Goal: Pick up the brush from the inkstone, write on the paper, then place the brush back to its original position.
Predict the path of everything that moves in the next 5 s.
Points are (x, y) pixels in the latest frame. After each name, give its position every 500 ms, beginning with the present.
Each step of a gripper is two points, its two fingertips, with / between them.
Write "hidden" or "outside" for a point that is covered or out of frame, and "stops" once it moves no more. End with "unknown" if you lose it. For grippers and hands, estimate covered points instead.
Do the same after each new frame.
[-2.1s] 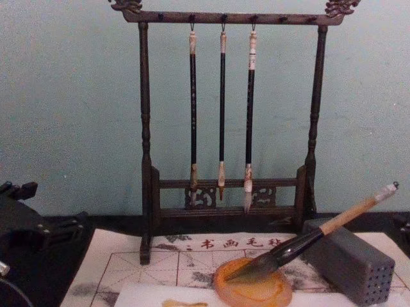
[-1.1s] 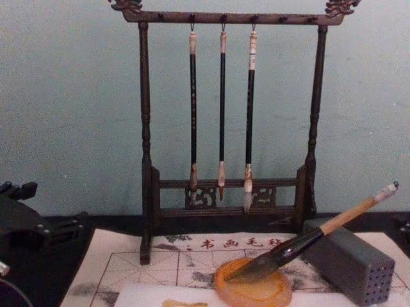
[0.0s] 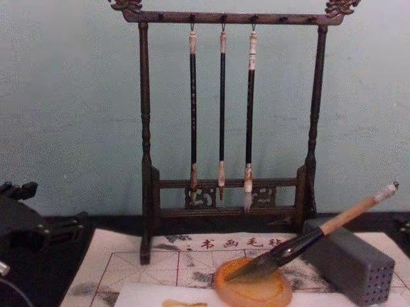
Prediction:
robot's right gripper: (398, 218)/outside (398, 218)/outside (398, 218)/outside (384, 216)/outside (375, 196)/(409, 220) (362, 189)/(393, 222) (346, 186)/(375, 221) (340, 182)/(368, 218) (336, 179)/(362, 217) (335, 180)/(360, 219) (337, 183)/(358, 216)

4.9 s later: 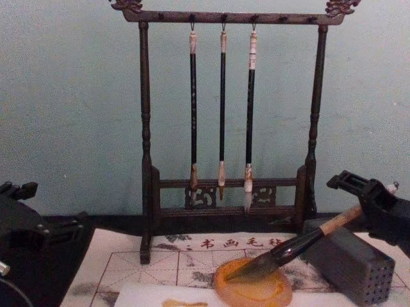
large calligraphy brush with wooden handle: (307, 237) (307, 237) (306, 233) (305, 226) (304, 219) (304, 212) (311, 205) (321, 192) (322, 185) (313, 193) (303, 201)
robot's right gripper: (336, 181)/(359, 218) (341, 190)/(354, 210) (346, 196)/(351, 204) (346, 196)/(351, 204) (345, 174)/(350, 181) (337, 165)/(343, 171) (341, 158)/(347, 164) (352, 145)/(359, 149) (352, 125)/(359, 129) (333, 116)/(339, 118) (317, 126)/(322, 126)

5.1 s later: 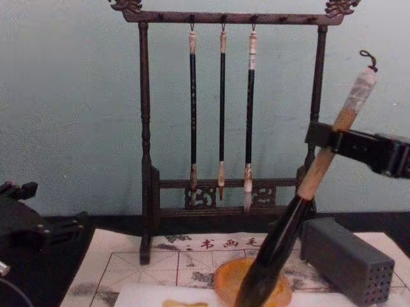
large calligraphy brush with wooden handle: (301, 202) (283, 229) (267, 252) (256, 261) (246, 270) (245, 278) (270, 275) (295, 272) (312, 255) (319, 215) (326, 175)
robot's right gripper: (313, 129)/(317, 128) (276, 156)/(281, 154) (264, 183)/(269, 179) (251, 189)/(256, 184) (241, 200)/(246, 195) (240, 208)/(246, 202) (260, 210)/(266, 204) (287, 207)/(292, 201) (309, 198)/(315, 192) (328, 141)/(333, 138) (350, 100)/(355, 102)

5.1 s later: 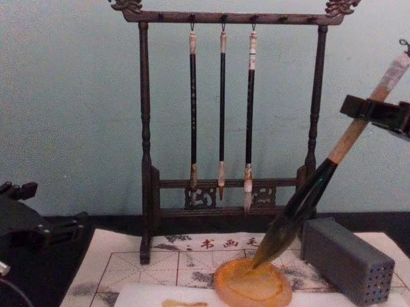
large calligraphy brush with wooden handle: (327, 167) (318, 182) (309, 197) (300, 212) (301, 215) (301, 220) (301, 224) (302, 224) (304, 230) (305, 232) (308, 236)
robot's right gripper: (349, 103)/(355, 106) (334, 128)/(340, 133) (328, 149)/(334, 155) (331, 164)/(337, 170) (334, 168)/(340, 174) (333, 176)/(339, 183) (334, 179)/(340, 186) (331, 176)/(341, 188) (323, 168)/(347, 195) (321, 165)/(351, 198) (329, 171)/(359, 205)

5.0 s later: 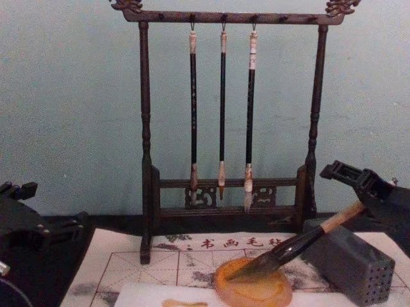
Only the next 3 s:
robot's right gripper: (329, 171)/(359, 205) (343, 179)/(373, 214) (354, 187)/(391, 216) (335, 230)/(386, 225) (334, 237)/(387, 226) stops

